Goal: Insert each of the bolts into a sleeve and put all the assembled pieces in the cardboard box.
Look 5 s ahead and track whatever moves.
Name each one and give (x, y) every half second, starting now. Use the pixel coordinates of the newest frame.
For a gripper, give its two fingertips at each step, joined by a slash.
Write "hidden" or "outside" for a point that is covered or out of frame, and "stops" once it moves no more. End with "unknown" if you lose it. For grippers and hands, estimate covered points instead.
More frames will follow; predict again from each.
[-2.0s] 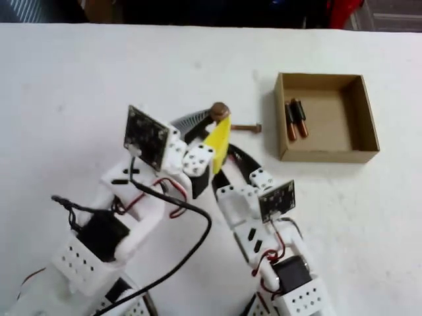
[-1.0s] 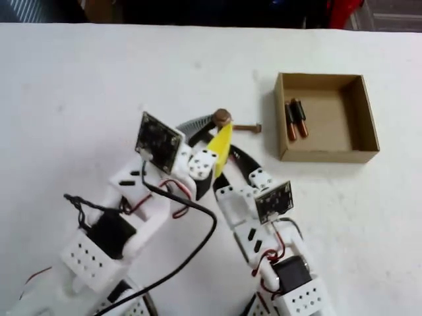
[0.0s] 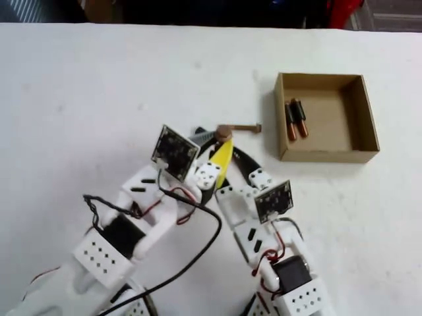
copper bolt: (224, 137) (223, 140) (222, 150) (222, 152) (222, 156) (271, 151) (297, 136) hidden hidden hidden hidden
black sleeve: hidden hidden (222, 156) (222, 158) (222, 162) (270, 158) (296, 143) hidden hidden hidden hidden
left gripper: (218, 133)/(231, 140) (217, 136)/(231, 142) (216, 130)/(237, 141) (177, 103)/(192, 108) (126, 120)/(133, 120) (132, 160)/(140, 162) (133, 165)/(142, 167) (129, 165)/(137, 167) (125, 165)/(134, 167) stops
right gripper: (213, 151)/(226, 145) (213, 152)/(226, 146) (213, 153)/(227, 147) (213, 154)/(228, 147) (213, 157)/(228, 151) (263, 151)/(279, 148) (288, 140)/(304, 138) (302, 129)/(317, 128) (312, 120)/(326, 121) (307, 122)/(322, 120) (302, 123)/(318, 120)

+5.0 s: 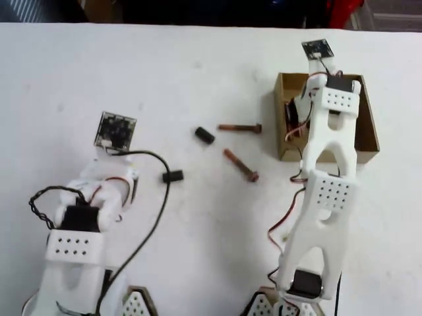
left gripper: (125, 165)/(134, 167) (125, 165)/(134, 167) (118, 169)/(127, 170) (106, 162)/(114, 163) (92, 171)/(100, 172) (80, 179)/(88, 179) (70, 186)/(78, 185) (61, 192)/(69, 190) stops
right gripper: (302, 123)/(318, 120) (301, 115)/(320, 112) (297, 101)/(318, 98) (288, 100)/(308, 95) (228, 128)/(244, 117) (192, 158)/(203, 144) (181, 173)/(190, 156) (177, 183)/(184, 165) (174, 185)/(180, 167) (174, 184)/(178, 170) (175, 177)/(179, 165)

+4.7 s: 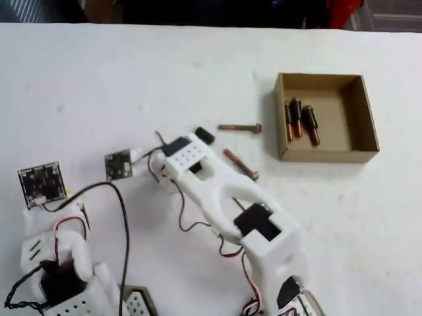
black sleeve: hidden hidden hidden hidden hidden (227, 179) (205, 183) (201, 184) (202, 184) hidden hidden
left gripper: (61, 192)/(69, 190) (62, 192)/(71, 190) (62, 192)/(71, 190) (62, 192)/(71, 190) (63, 192)/(71, 190) (63, 192)/(71, 190) (63, 192)/(71, 190) (63, 192)/(71, 190) (63, 192)/(71, 190) (64, 192)/(73, 191) (70, 191)/(78, 191)
right gripper: (174, 183)/(177, 171) (178, 169)/(183, 157) (199, 152)/(207, 141) (233, 144)/(245, 136) (245, 159)/(258, 153) (222, 182)/(234, 176) (200, 186)/(211, 178) (196, 188)/(207, 180) (204, 181)/(215, 173) (237, 152)/(249, 145) (257, 140)/(270, 134)

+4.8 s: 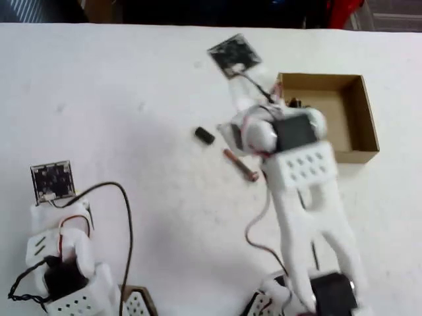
black sleeve: hidden hidden hidden (266, 178) (261, 180) (260, 179) (272, 178) (280, 178) (292, 178) (316, 182) (327, 185)
left gripper: (65, 192)/(73, 191) (78, 189)/(86, 190) (91, 187)/(99, 189) (101, 184)/(107, 187) (101, 179)/(107, 182) (116, 163)/(122, 169) (151, 143)/(157, 154) (182, 133)/(184, 149) (197, 138)/(197, 157) (212, 143)/(207, 163) (222, 146)/(215, 165)
right gripper: (256, 134)/(270, 128) (257, 149)/(271, 142) (257, 164)/(273, 157) (256, 174)/(273, 167) (250, 176)/(267, 169) (251, 176)/(266, 170) (263, 174)/(278, 170) (272, 174)/(287, 170) (283, 174)/(298, 171) (309, 176)/(323, 176) (320, 179)/(334, 179)

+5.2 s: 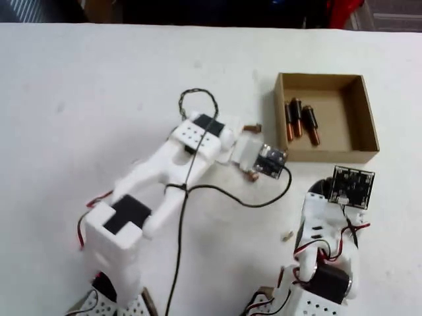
left gripper: (226, 147)/(218, 165) (231, 149)/(222, 167) (235, 148)/(226, 166) (241, 153)/(231, 169) (245, 159)/(235, 175) (249, 164)/(238, 181) (248, 166)/(239, 182) (248, 168)/(241, 181) (248, 168)/(243, 176) (232, 163)/(235, 171) (201, 155)/(209, 159)

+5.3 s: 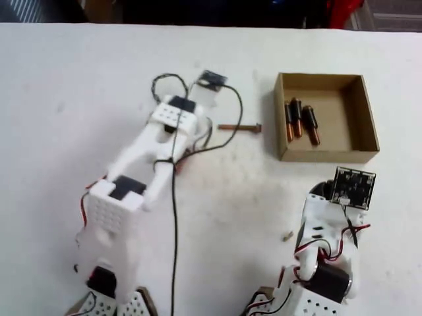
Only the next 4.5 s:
black sleeve: (330, 188) (328, 188) (319, 185) (288, 182) (237, 191) (218, 199) (219, 201) (219, 201) (219, 203) (215, 198)
copper bolt: (184, 158) (168, 163) (148, 166) (128, 165) hidden (130, 165) (130, 165) (129, 163) (128, 162) (125, 148)
left gripper: (180, 151)/(189, 155) (165, 153)/(174, 157) (146, 154)/(156, 156) (126, 153)/(136, 155) (125, 149)/(133, 155) (126, 154)/(136, 155) (127, 154)/(136, 155) (126, 152)/(136, 153) (126, 151)/(135, 153) (125, 137)/(134, 140)
right gripper: (323, 182)/(338, 183) (321, 182)/(336, 182) (312, 179)/(326, 179) (278, 178)/(293, 174) (229, 191)/(241, 182) (210, 199)/(222, 189) (211, 201)/(223, 192) (211, 201)/(223, 192) (211, 203)/(223, 193) (207, 197)/(219, 188)

